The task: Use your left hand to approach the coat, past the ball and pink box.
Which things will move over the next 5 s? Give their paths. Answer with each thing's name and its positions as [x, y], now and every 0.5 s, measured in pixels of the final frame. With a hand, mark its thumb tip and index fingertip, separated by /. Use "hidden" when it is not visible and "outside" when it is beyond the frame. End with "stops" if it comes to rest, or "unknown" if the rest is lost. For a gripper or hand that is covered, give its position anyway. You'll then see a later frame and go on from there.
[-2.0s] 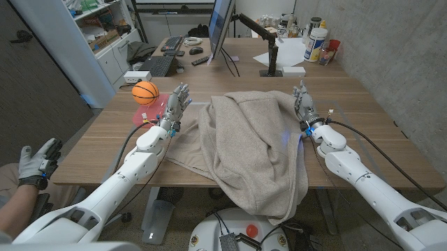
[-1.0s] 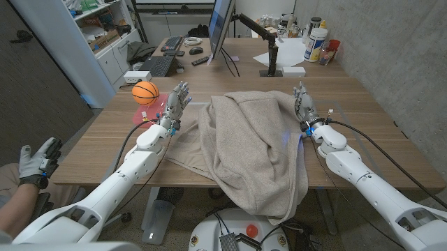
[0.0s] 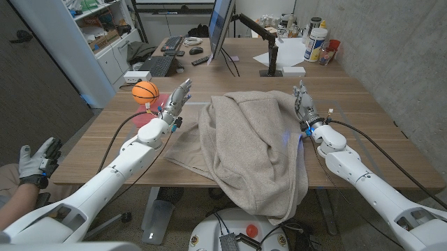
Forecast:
left robot hand: [189, 84]/[189, 79] [191, 82]/[191, 78] [195, 79]/[194, 75] [200, 74]/[197, 71] [205, 71]/[202, 68] [210, 70]/[207, 66] [214, 69]/[211, 62] [218, 68]/[215, 60] [224, 69]/[220, 59] [231, 71]/[227, 60] [237, 72]/[233, 61]

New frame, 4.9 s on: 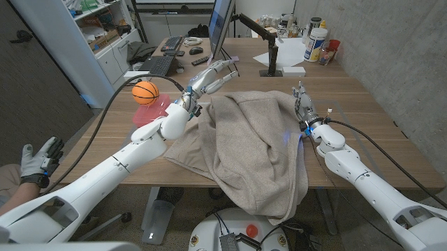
left robot hand: [237, 72]/[233, 61] [240, 73]/[237, 61] [243, 75]/[241, 62] [247, 77]/[245, 63] [251, 81]/[249, 67] [254, 84]/[252, 70] [258, 87]/[256, 73] [260, 91]/[258, 77] [261, 95]/[260, 81] [262, 98]/[261, 83] [263, 101]/[262, 85]

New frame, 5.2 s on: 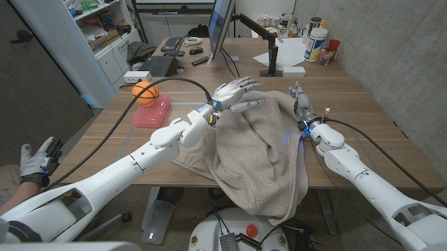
left robot hand: [264, 102]/[263, 86] [265, 106]/[264, 89] [265, 109]/[265, 93] [265, 111]/[265, 95] [266, 113]/[266, 96] [267, 113]/[267, 96] [268, 114]/[268, 97] [269, 116]/[269, 99] [269, 118]/[270, 101] stops

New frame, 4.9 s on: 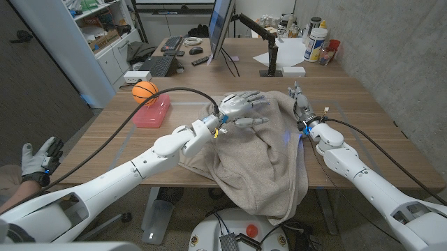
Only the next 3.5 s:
left robot hand: [268, 120]/[268, 102] [267, 123]/[267, 105] [266, 126]/[265, 107] [265, 129]/[265, 110] [265, 130]/[265, 112] [265, 132]/[265, 113] stops

